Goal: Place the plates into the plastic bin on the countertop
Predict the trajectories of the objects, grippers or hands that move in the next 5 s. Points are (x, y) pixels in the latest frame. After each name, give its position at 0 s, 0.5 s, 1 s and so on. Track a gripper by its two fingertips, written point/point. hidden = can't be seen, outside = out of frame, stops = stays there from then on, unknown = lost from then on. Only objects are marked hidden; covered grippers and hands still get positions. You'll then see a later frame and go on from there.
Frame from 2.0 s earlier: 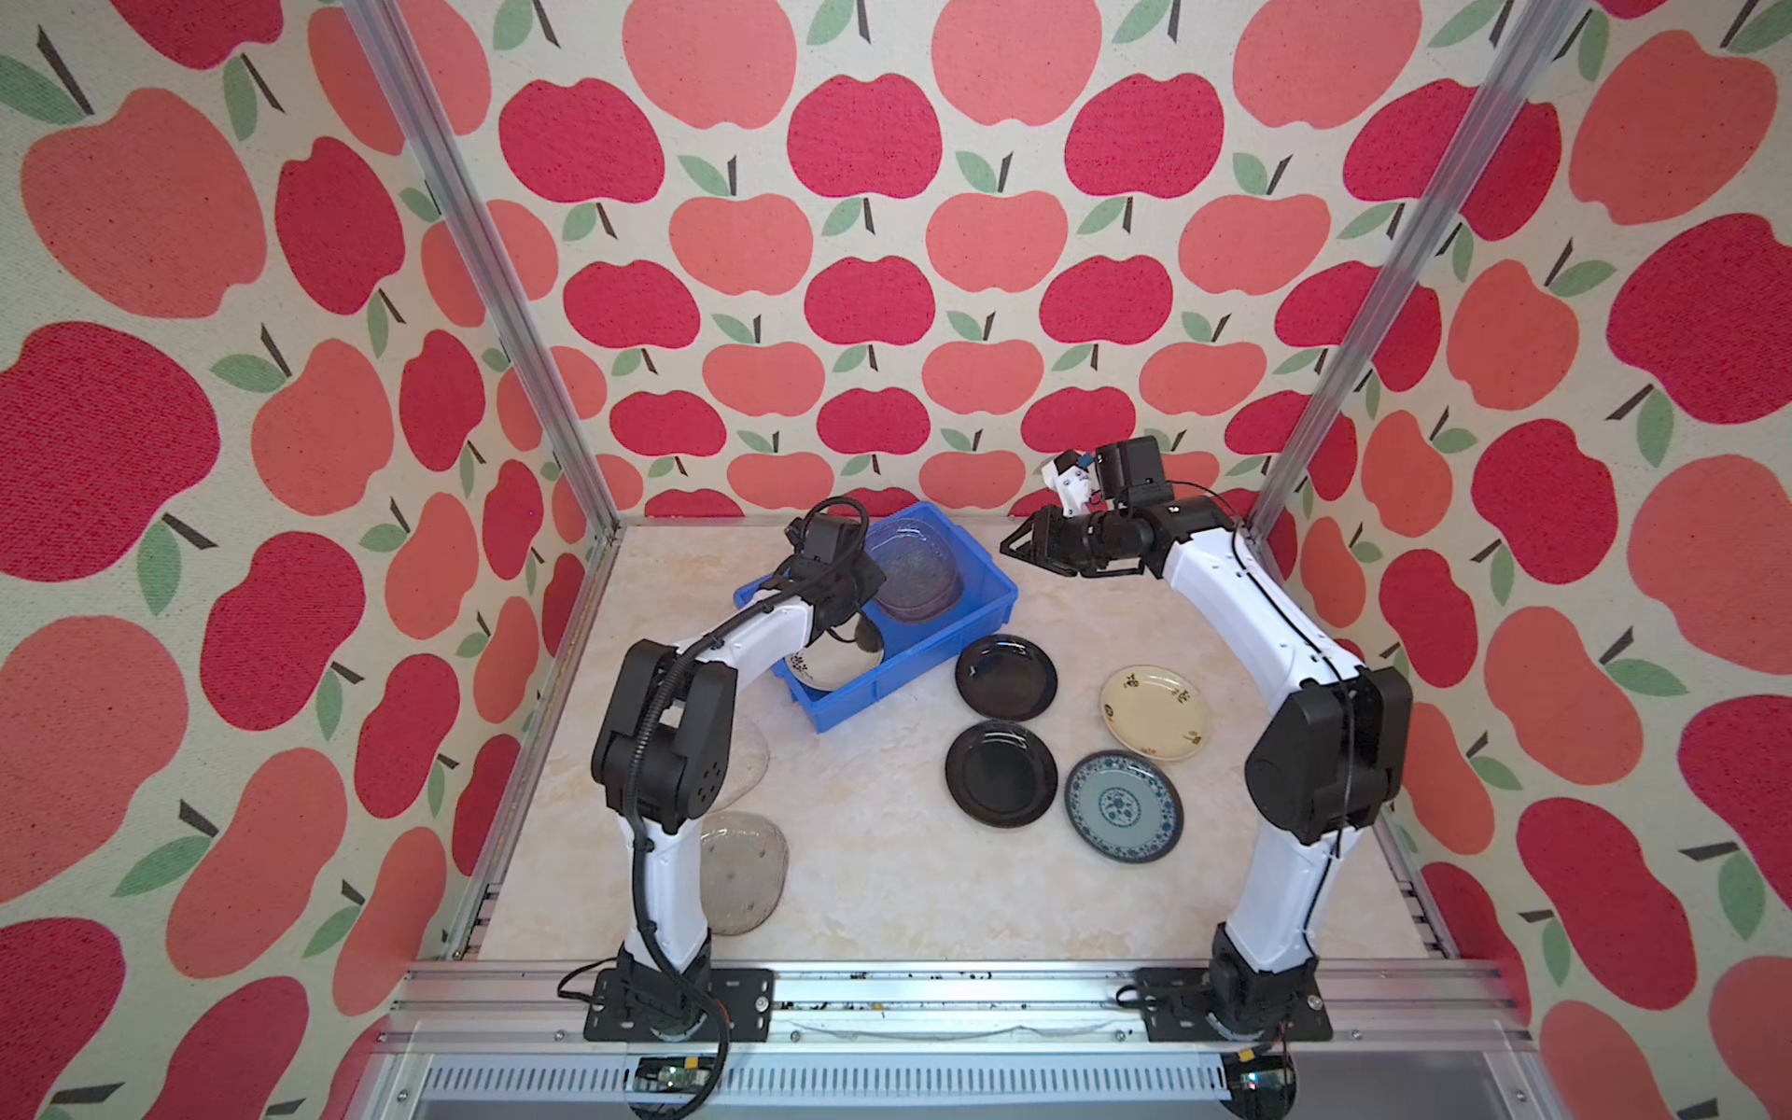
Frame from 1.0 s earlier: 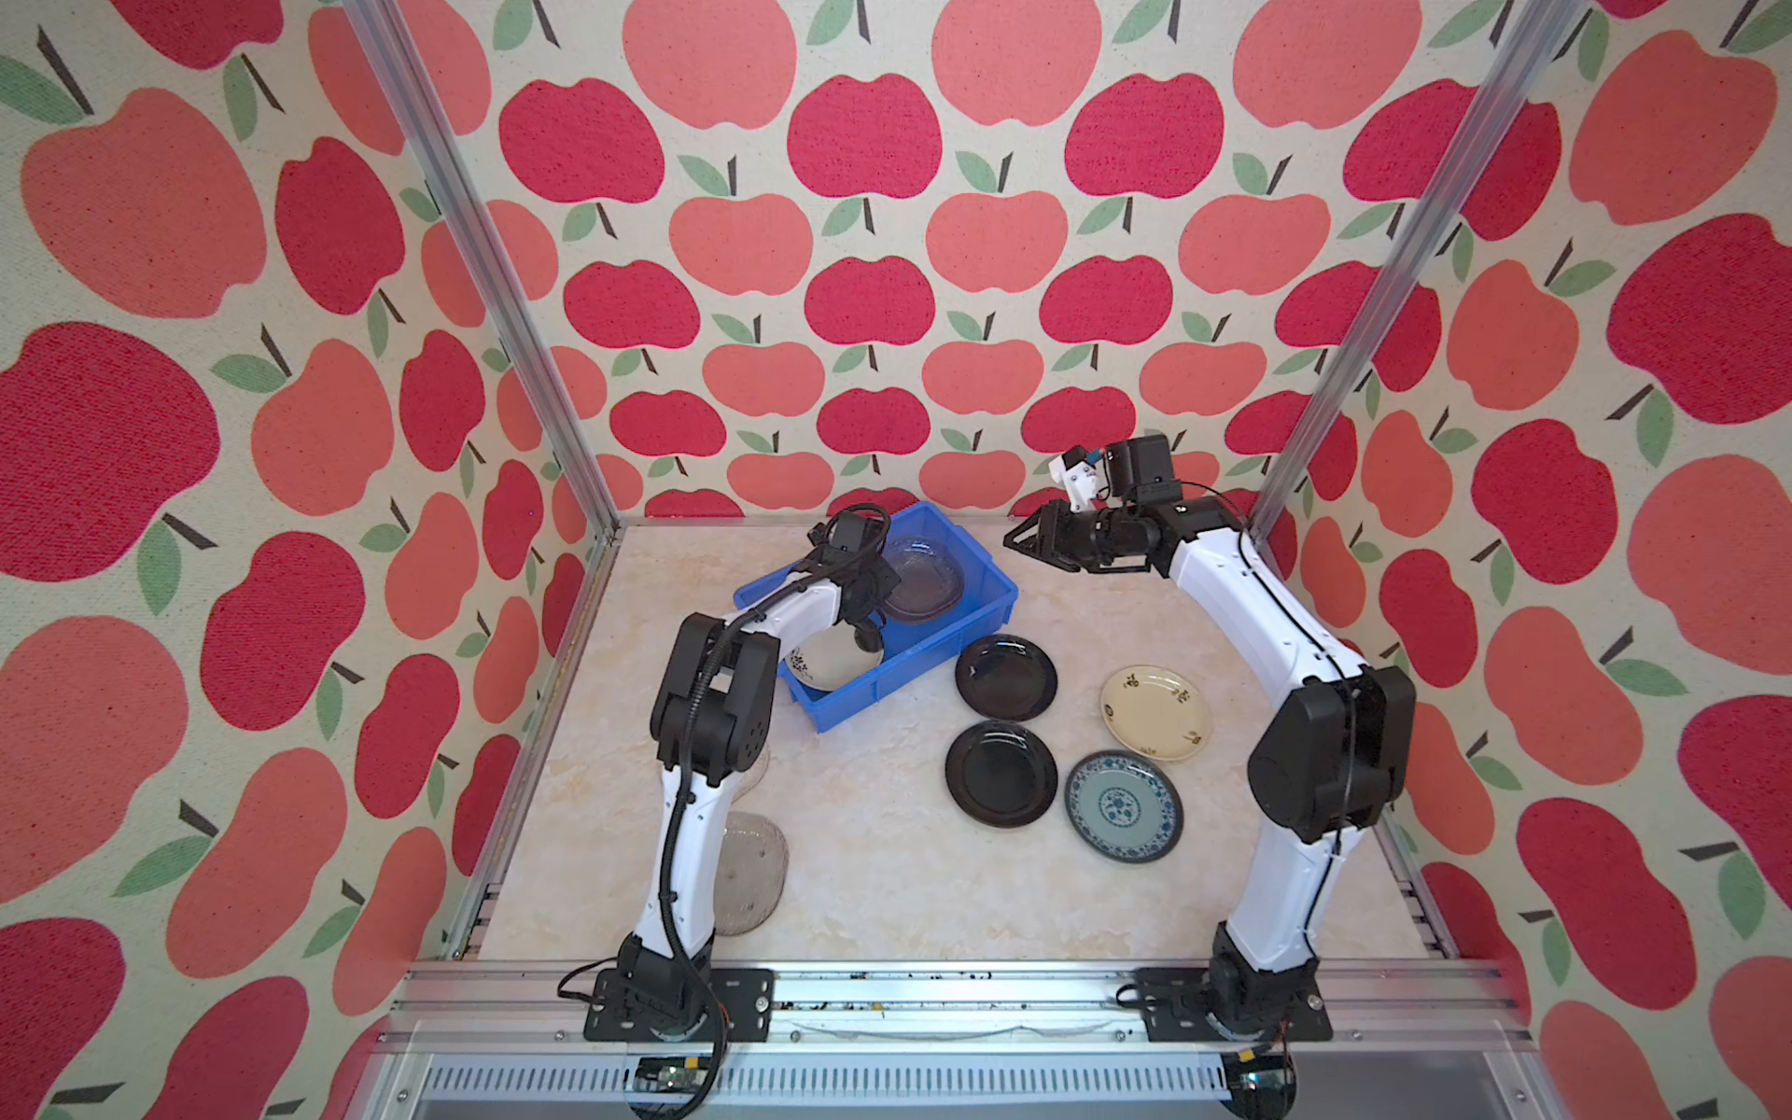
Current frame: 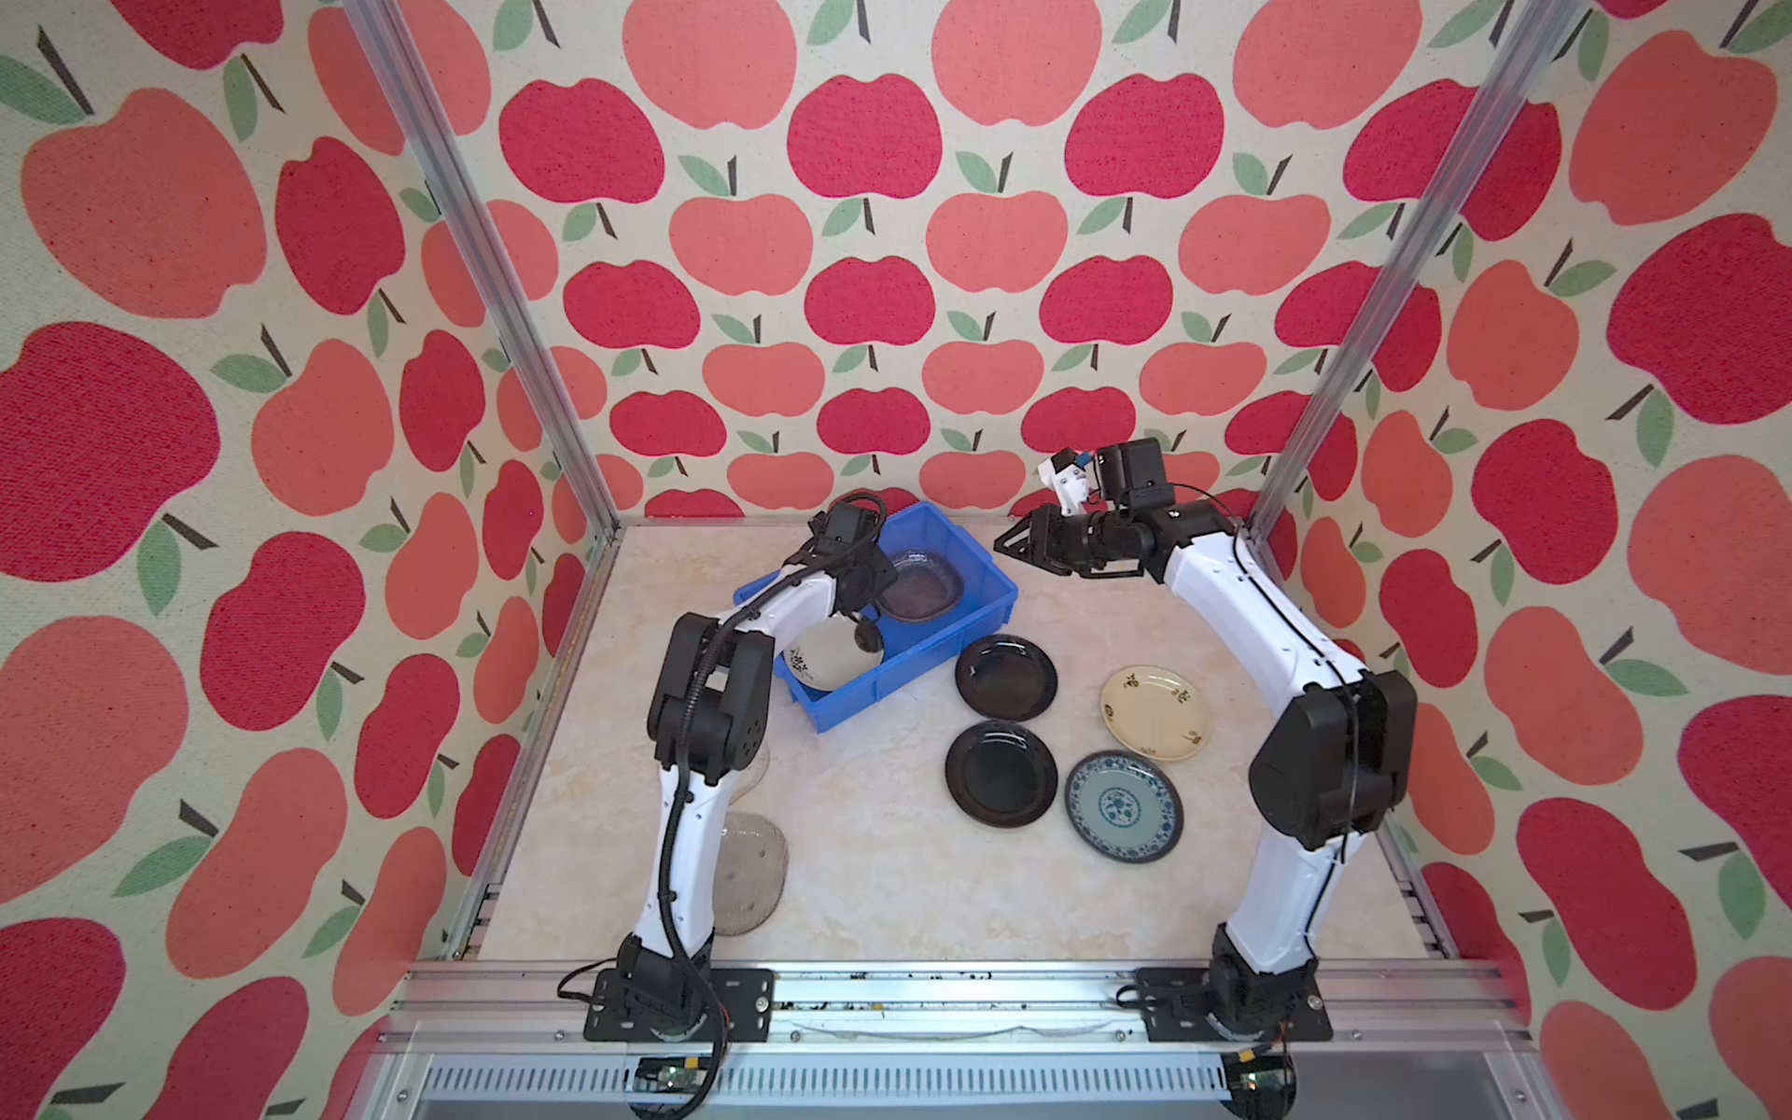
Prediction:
smoky clear plate: (725, 874) (725, 874) (725, 874) (725, 874) (725, 874) (730, 876) (762, 870) (832, 799) (892, 715) (904, 666) (897, 654)
robot's left gripper: (869, 586)/(887, 571) (812, 593)/(853, 569) (725, 677)/(769, 652) (727, 724)/(769, 699) (716, 730)/(757, 707) (712, 740)/(753, 716) (714, 744)/(755, 718) (745, 687)/(788, 665) (815, 628)/(846, 620) (847, 640)/(865, 638) (839, 634)/(858, 631)
robot's right gripper: (996, 545)/(1009, 551) (901, 662)/(922, 658) (830, 800)/(846, 788) (795, 859)/(814, 842) (784, 856)/(798, 844) (776, 852)/(784, 845) (799, 846)/(800, 845) (872, 777)/(873, 777) (953, 691)/(954, 691) (950, 647)/(951, 647) (947, 637)/(948, 636)

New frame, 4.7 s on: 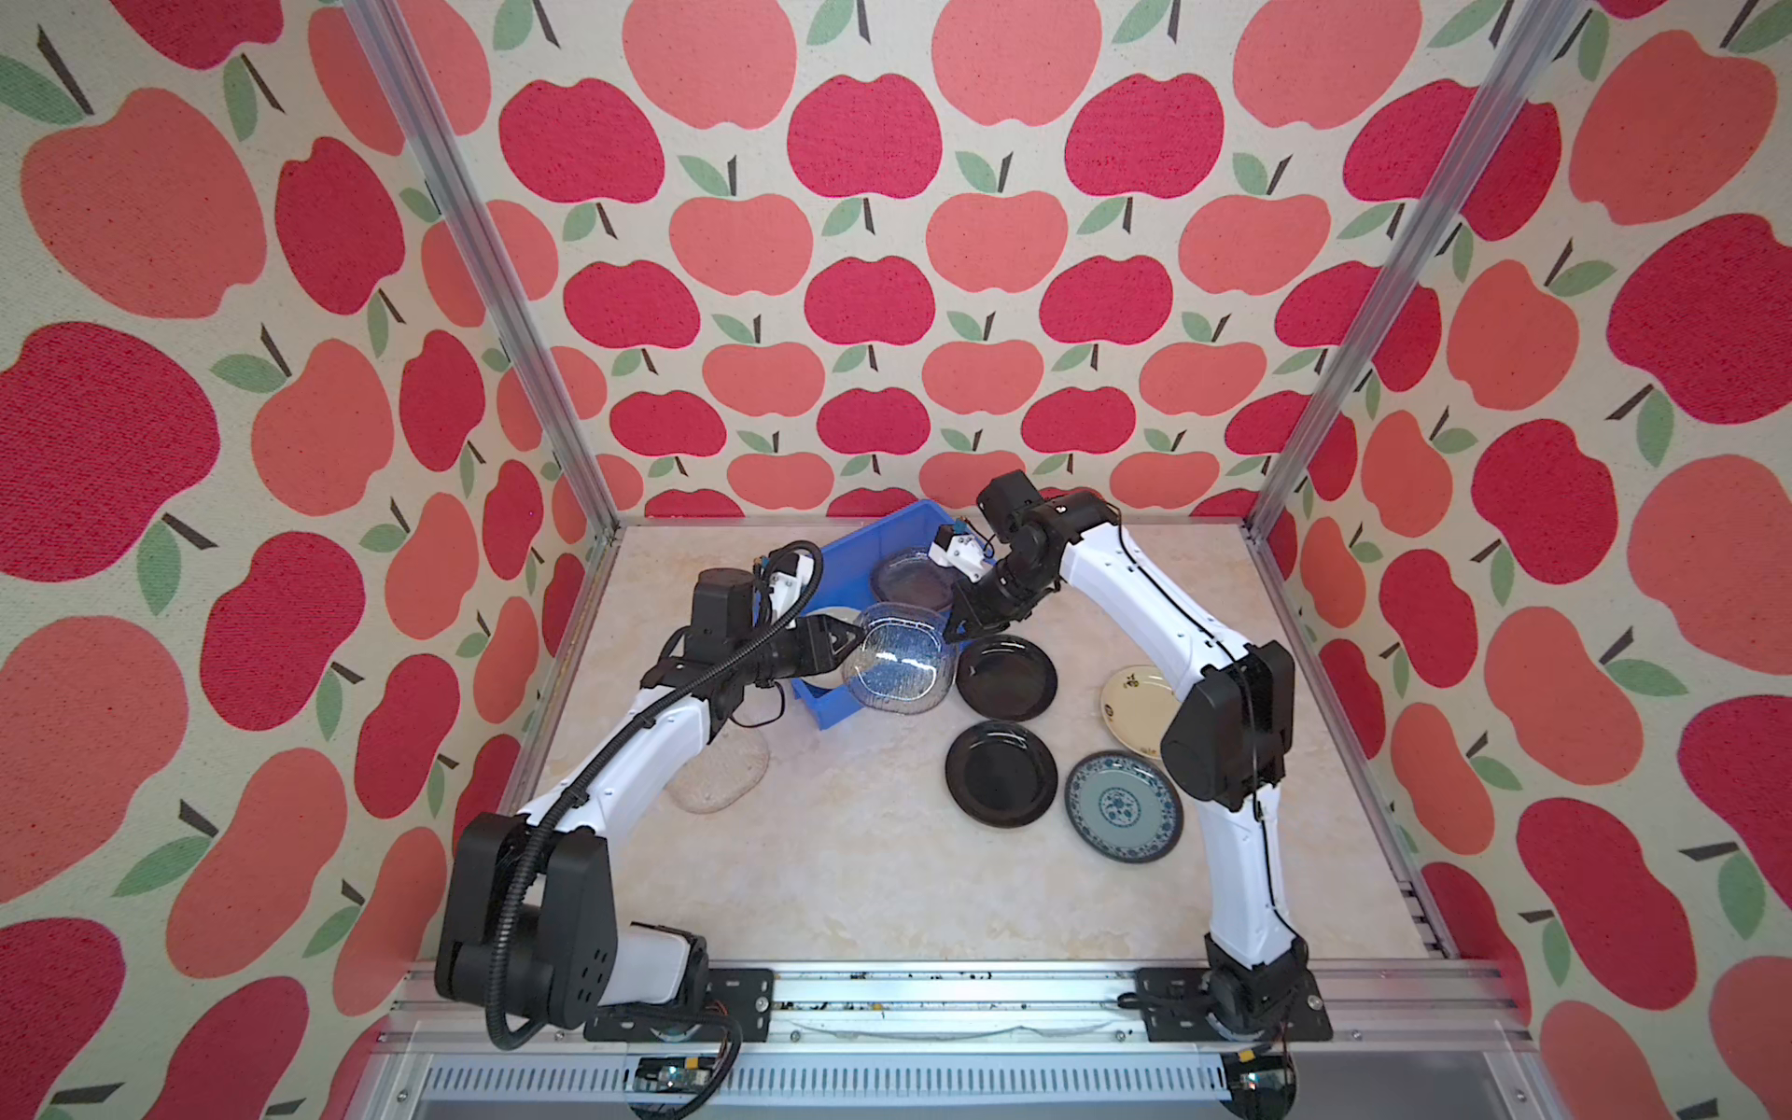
smoky clear plate: (899, 658) (896, 651) (890, 643) (889, 624) (907, 568) (913, 568) (918, 574) stops
robot's left gripper: (847, 636)/(863, 634) (832, 635)/(855, 631) (846, 634)/(851, 633) (843, 614)/(844, 614) (858, 573)/(859, 572) (860, 575)/(861, 574) (873, 576)/(874, 574) (878, 585)/(879, 584) (885, 586)/(892, 580) (880, 591)/(896, 578) (861, 586)/(883, 571)
robot's right gripper: (947, 639)/(948, 639) (947, 635)/(948, 634) (942, 628)/(943, 628) (941, 602)/(962, 599) (978, 556)/(1001, 559) (983, 565)/(1004, 569) (990, 563)/(1010, 568) (986, 564)/(1009, 570) (982, 563)/(1010, 571) stops

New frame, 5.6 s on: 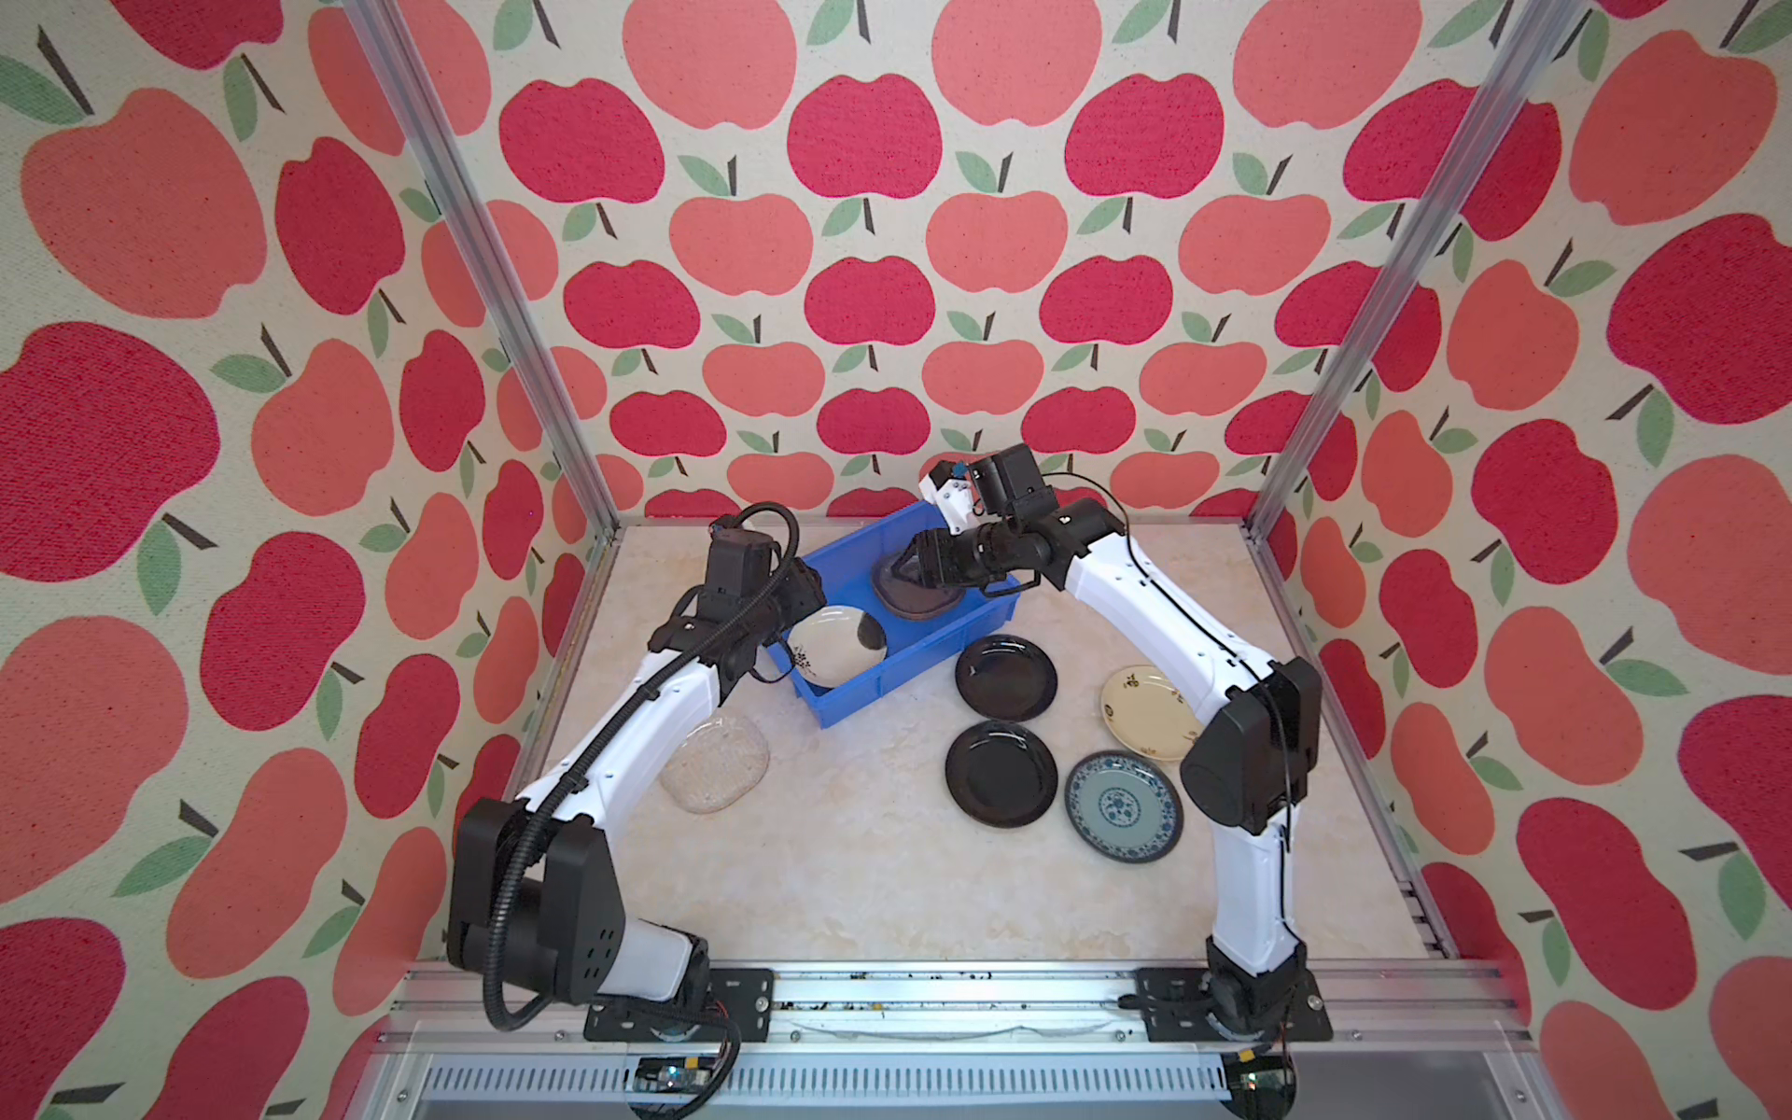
clear plate: (714, 764) (714, 764) (714, 764) (714, 764) (714, 764) (714, 764) (712, 766) (711, 783) (752, 751) (804, 706) (860, 619)
robot's left gripper: (784, 597)/(818, 577) (728, 658)/(765, 633) (685, 702)/(720, 672) (669, 722)/(704, 692) (671, 731)/(706, 700) (672, 736)/(707, 705) (675, 743)/(710, 713) (677, 747)/(711, 716) (686, 719)/(721, 689) (697, 627)/(731, 604) (773, 627)/(799, 616)
robot's right gripper: (893, 572)/(922, 572) (828, 647)/(854, 642) (758, 723)/(783, 709) (757, 736)/(774, 722) (750, 744)/(768, 726) (747, 751)/(765, 731) (747, 758)/(766, 740) (753, 755)/(758, 751) (760, 741)/(761, 740) (848, 672)/(849, 671) (913, 606)/(914, 606)

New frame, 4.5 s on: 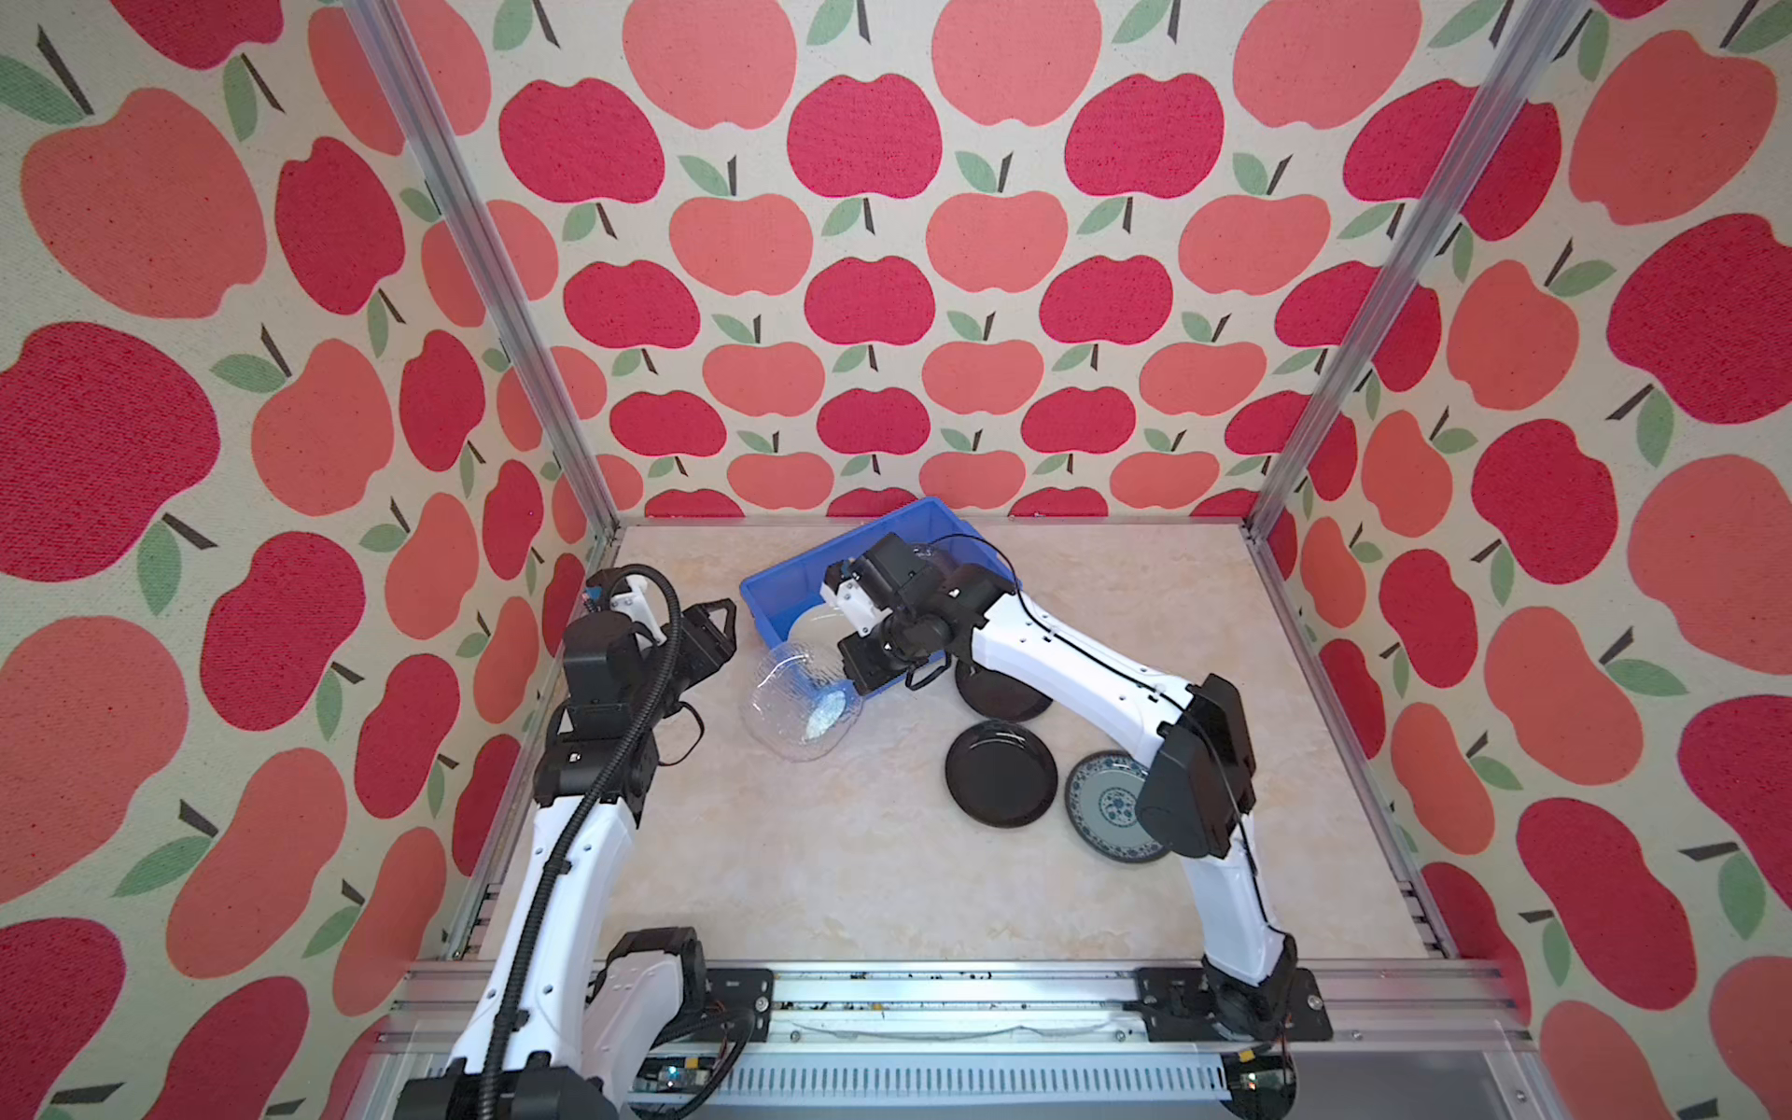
clear plate: (804, 706) (860, 619) (851, 608) (856, 608) (875, 572) (892, 564) (909, 565) (920, 568) stops
robot's left gripper: (697, 627)/(731, 604) (773, 627)/(799, 616) (796, 638)/(814, 629) (809, 626)/(811, 625) (838, 590)/(839, 589) (867, 581)/(868, 580) (874, 584)/(875, 582) (879, 586)/(881, 585) (884, 581)/(891, 575) (878, 590)/(896, 573) (865, 579)/(887, 559)
robot's right gripper: (848, 672)/(849, 671) (913, 606)/(914, 606) (901, 600)/(902, 600) (902, 601)/(905, 600) (946, 566)/(970, 570) (991, 532)/(1013, 540) (1002, 532)/(1023, 541) (1001, 541)/(1022, 550) (999, 542)/(1019, 550) (996, 540)/(1016, 549) (979, 547)/(998, 554)

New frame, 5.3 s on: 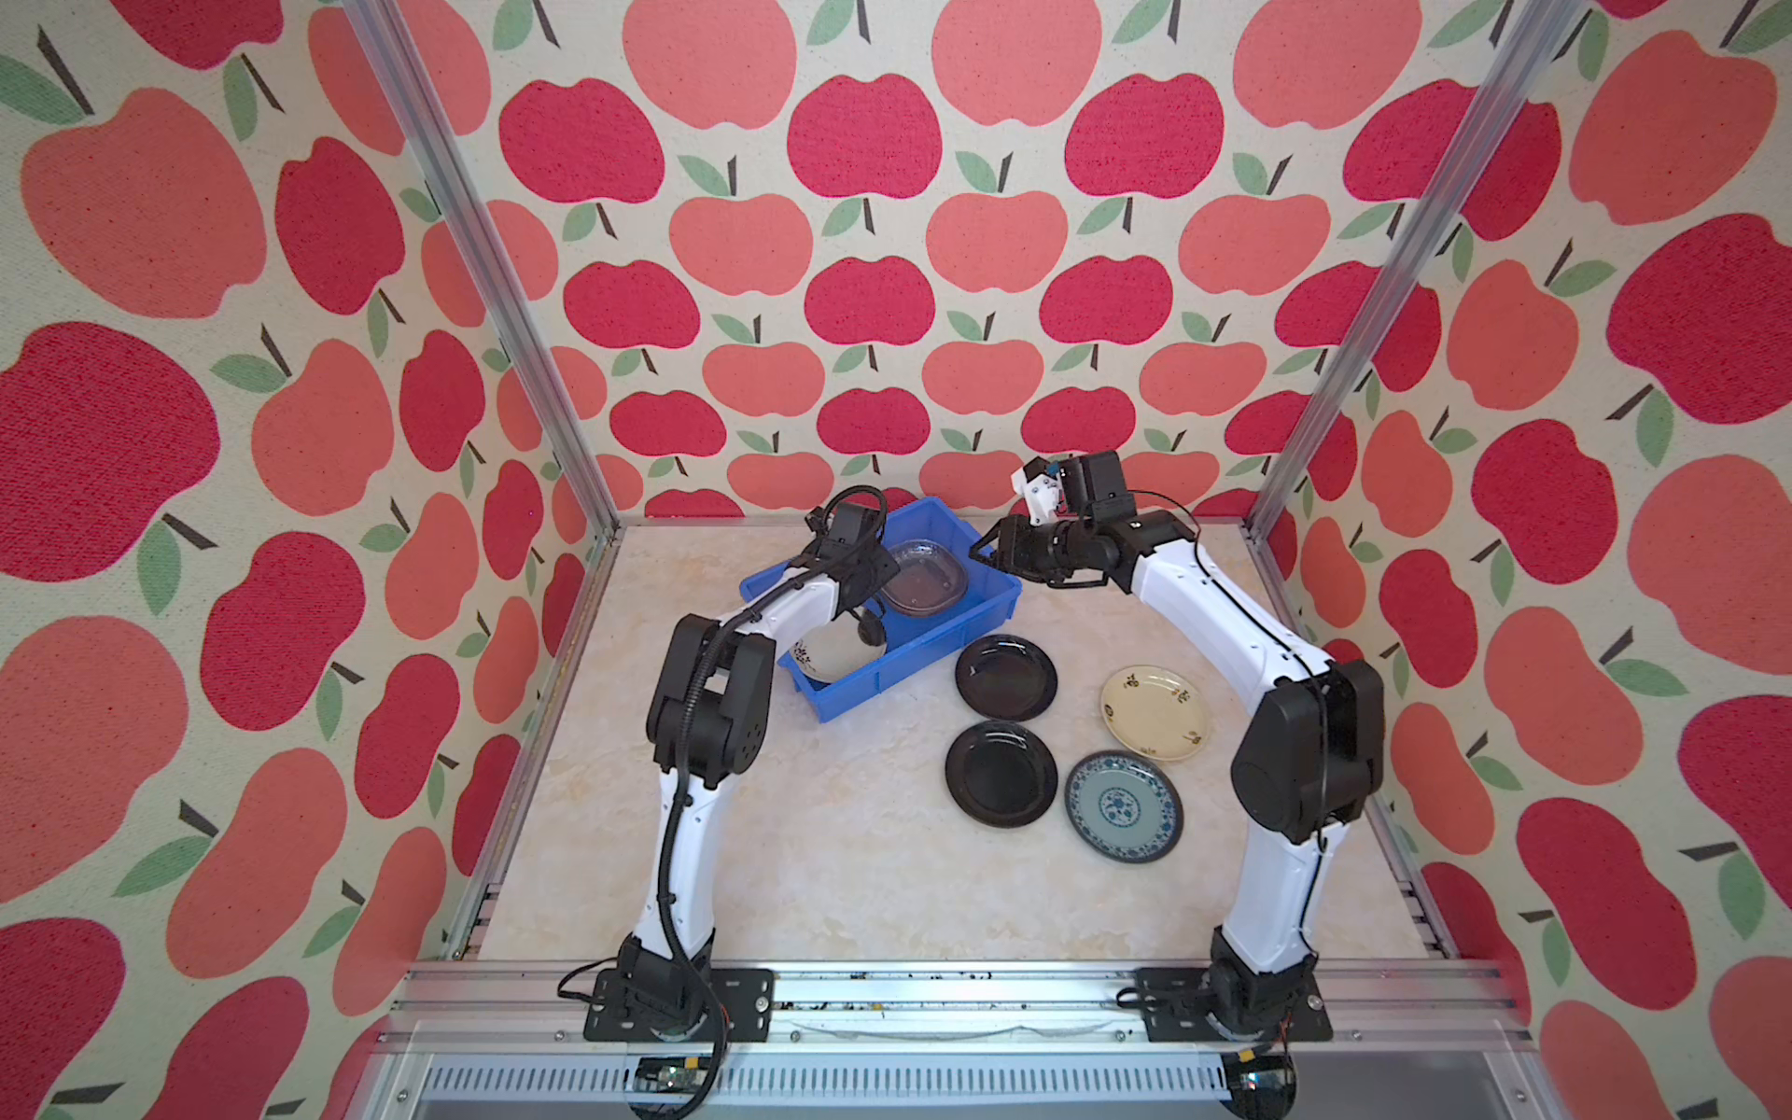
black plate: (1000, 773) (1000, 773) (1000, 773) (1000, 773) (1000, 773) (1000, 773) (997, 776) (974, 784) (955, 790) (938, 790) (938, 755)
robot's left gripper: (866, 578)/(887, 559) (852, 562)/(885, 544) (856, 593)/(894, 580) (861, 655)/(899, 650) (862, 692)/(901, 691) (864, 679)/(900, 675) (861, 666)/(895, 659) (858, 661)/(890, 653) (854, 660)/(884, 652) (840, 657)/(870, 648) (818, 642)/(848, 632)
robot's right gripper: (972, 552)/(991, 558) (960, 562)/(979, 565) (925, 614)/(944, 613) (942, 665)/(957, 661) (1011, 739)/(1034, 738) (1035, 737)/(1060, 740) (1024, 746)/(1044, 749) (1006, 761)/(1018, 764) (993, 771)/(997, 772) (982, 777)/(985, 777) (982, 755)/(985, 755)

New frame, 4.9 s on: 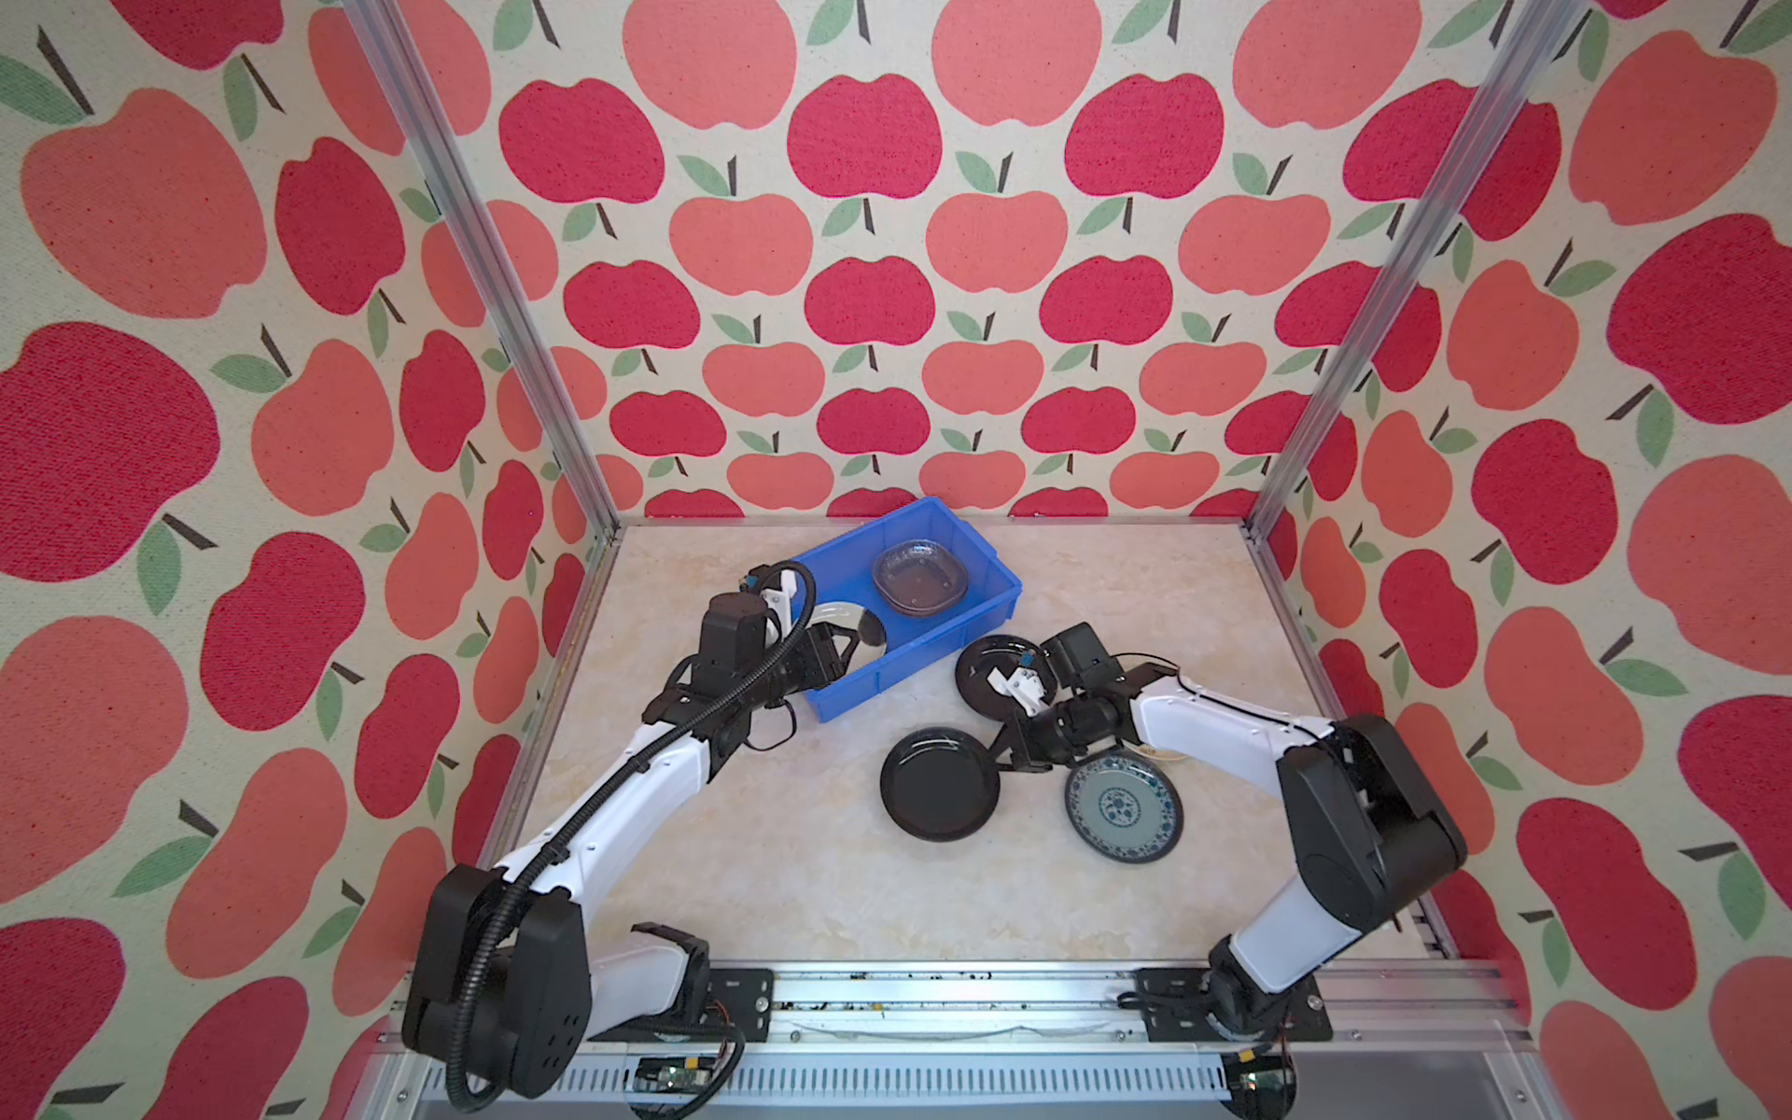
black plate: (938, 784) (938, 638) (901, 590) (867, 559) (846, 594) (834, 624) stops
robot's left gripper: (826, 645)/(856, 635) (783, 617)/(813, 606) (776, 610)/(814, 594) (773, 616)/(824, 594) (783, 619)/(833, 598) (787, 624)/(836, 602) (792, 631)/(840, 608) (806, 629)/(854, 609) (817, 621)/(868, 605) (862, 608)/(918, 605) (925, 665)/(980, 669)
robot's right gripper: (983, 766)/(986, 766) (988, 622)/(990, 622) (946, 547)/(949, 547) (908, 549)/(911, 549) (883, 584)/(886, 584) (875, 611)/(878, 611) (867, 607)/(879, 609) (865, 617)/(888, 617) (868, 570)/(898, 567) (990, 552)/(1015, 551) (1064, 664)/(1084, 669)

